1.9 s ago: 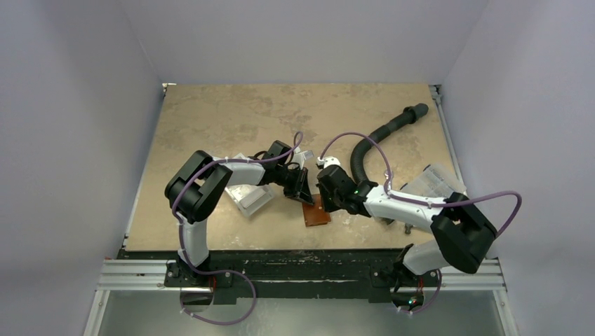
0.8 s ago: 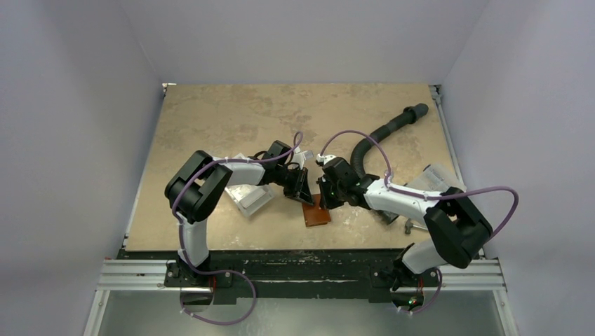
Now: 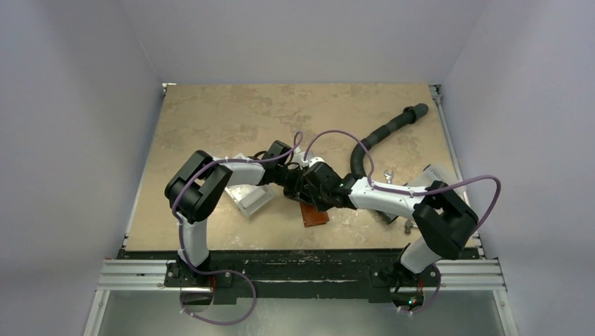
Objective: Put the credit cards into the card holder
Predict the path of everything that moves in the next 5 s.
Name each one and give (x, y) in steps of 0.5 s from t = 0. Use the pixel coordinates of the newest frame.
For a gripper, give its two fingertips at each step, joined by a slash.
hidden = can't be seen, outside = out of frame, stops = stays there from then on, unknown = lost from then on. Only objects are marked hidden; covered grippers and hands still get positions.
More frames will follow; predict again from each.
robot's right gripper: (318, 207)/(318, 207) (315, 208)/(316, 207) (308, 211)/(312, 209) (303, 210)/(311, 208) (305, 209)/(314, 207) (315, 211)/(328, 208) stops

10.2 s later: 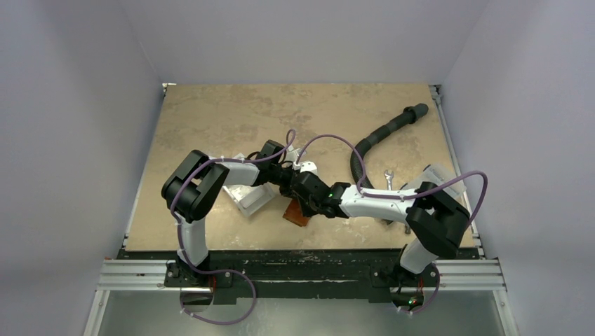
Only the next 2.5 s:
robot's left gripper: (310, 200)/(310, 200) (310, 200)/(311, 200) (310, 197)/(310, 197) (309, 195)/(310, 195) (306, 190)/(311, 192) (297, 168)/(306, 174)
robot's right gripper: (304, 208)/(304, 208) (302, 204)/(302, 204) (299, 204)/(300, 204) (297, 203)/(298, 203) (306, 200)/(315, 197) (319, 192)/(339, 186)

